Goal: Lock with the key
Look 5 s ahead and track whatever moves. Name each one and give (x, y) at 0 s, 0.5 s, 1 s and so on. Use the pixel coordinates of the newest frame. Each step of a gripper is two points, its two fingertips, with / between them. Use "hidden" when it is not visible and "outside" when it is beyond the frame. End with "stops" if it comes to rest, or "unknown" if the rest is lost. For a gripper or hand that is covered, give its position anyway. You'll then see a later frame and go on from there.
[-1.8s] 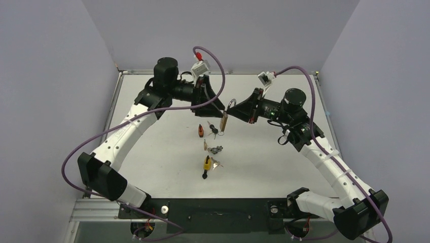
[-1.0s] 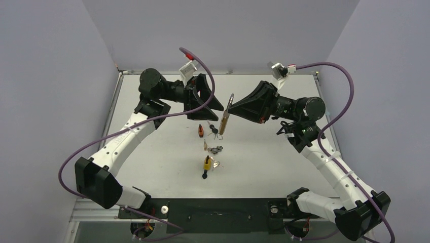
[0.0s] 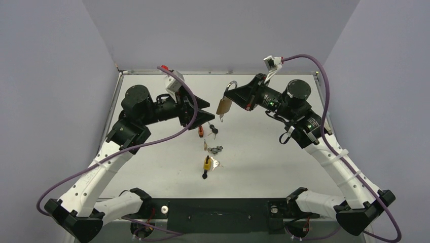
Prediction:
large brass padlock: (226, 101) (225, 103) (222, 102) (218, 94) (213, 86) (211, 81) (210, 75) (209, 80) (214, 86) (224, 122) (240, 186)
small silver key with ring: (222, 118) (221, 119) (220, 118) (218, 111) (217, 105) (218, 100) (218, 95) (220, 97) (224, 101) (226, 107) (241, 115)
robot's left gripper: (210, 105)/(215, 114) (216, 97)/(224, 105) (221, 103)/(226, 108) (223, 105)/(224, 106) (217, 90)/(218, 90) (213, 79)/(212, 79) (214, 80)/(214, 80) (212, 83)/(212, 82) (201, 85)/(204, 86) (196, 79)/(202, 85) (208, 97)/(213, 101)
robot's right gripper: (225, 92)/(225, 92) (223, 95)/(223, 95) (221, 96)/(221, 96) (218, 94)/(224, 91) (233, 88)/(241, 87) (223, 81)/(226, 81) (217, 82)/(217, 83) (217, 85)/(218, 85) (221, 91)/(222, 91) (223, 99)/(224, 98) (241, 95)/(241, 95)

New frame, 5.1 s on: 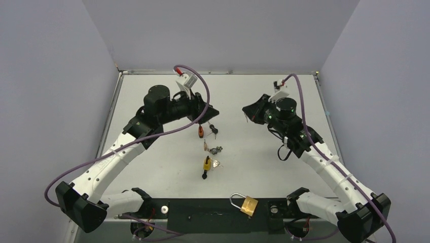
large brass padlock: (245, 205) (245, 205) (245, 205) (245, 205) (245, 205) (245, 205) (245, 205) (245, 194) (246, 170) (247, 152) (242, 143)
small silver key with ring: (246, 117) (252, 140) (255, 148) (255, 144) (255, 144) (255, 144) (255, 144) (255, 144) hidden hidden hidden
robot's left gripper: (214, 108)/(219, 111) (227, 142)/(232, 147) (227, 160)/(233, 164) (220, 159)/(226, 163) (217, 160)/(223, 163) (217, 158)/(223, 161) (217, 158)/(223, 160) (217, 158)/(224, 160) (220, 158)/(226, 161) (225, 147)/(231, 150) (229, 146)/(234, 149)
robot's right gripper: (243, 108)/(243, 108) (249, 133)/(249, 133) (252, 139)/(255, 140) (239, 167)/(254, 171) (238, 197)/(254, 198) (243, 205)/(259, 206) (246, 206)/(256, 206) (245, 196)/(254, 197) (245, 170)/(254, 171) (247, 152)/(257, 152) (245, 149)/(255, 150)

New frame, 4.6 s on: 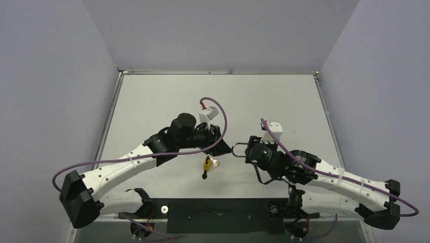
large brass padlock: (247, 151) (241, 139) (235, 127) (229, 116) (235, 95) (239, 89) (243, 86) (245, 84) (242, 88) (240, 90) (239, 87)
robot's left gripper: (225, 147)/(231, 150) (230, 146)/(235, 148) (235, 143)/(235, 143) (226, 117)/(226, 117) (230, 94)/(230, 94) (231, 84)/(231, 84) (234, 80)/(234, 80) (233, 78)/(234, 78) (231, 81)/(231, 81) stops
robot's right gripper: (247, 151)/(257, 151) (245, 149)/(254, 149) (243, 143)/(253, 144) (248, 114)/(265, 116) (258, 89)/(264, 87) (252, 87)/(254, 81) (243, 88)/(245, 79) (247, 84)/(247, 83) (245, 91)/(245, 89) (240, 92)/(240, 91) (237, 89)/(237, 88)

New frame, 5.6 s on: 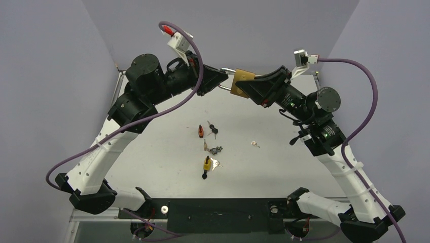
large brass padlock: (238, 82) (237, 92) (237, 88) (236, 84) (235, 82) (233, 79) (236, 88) (239, 98) (242, 108) (245, 123) (246, 136)
robot's left gripper: (231, 78)/(232, 78) (231, 92)/(233, 92) (232, 87)/(234, 87) (231, 83)/(233, 83) (227, 80)/(229, 80) (227, 78)/(229, 79) (224, 79)/(226, 80) (229, 98)/(231, 99) (237, 100)/(237, 100) (246, 108)/(246, 108) (250, 133)/(250, 133)
robot's right gripper: (234, 82)/(235, 81) (233, 91)/(234, 90) (233, 86)/(235, 86) (231, 83)/(233, 82) (225, 80)/(227, 79) (219, 77)/(221, 77) (219, 77)/(220, 77) (227, 97)/(228, 96) (239, 103)/(249, 104) (252, 106)/(265, 110) (270, 112)/(285, 120)

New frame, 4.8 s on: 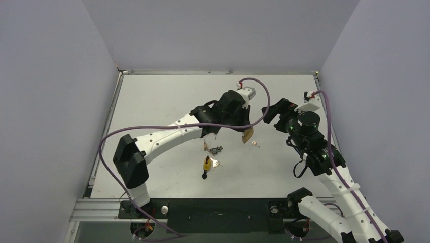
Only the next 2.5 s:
robot's left gripper: (250, 126)/(250, 126) (249, 132)/(249, 132) (253, 131)/(254, 131) (253, 126)/(261, 128) (232, 98)/(241, 99) (199, 97)/(209, 98)
robot's right gripper: (263, 108)/(278, 115) (272, 117)/(287, 125) (273, 119)/(288, 127) (272, 119)/(287, 128) (272, 108)/(288, 117) (267, 100)/(283, 109)

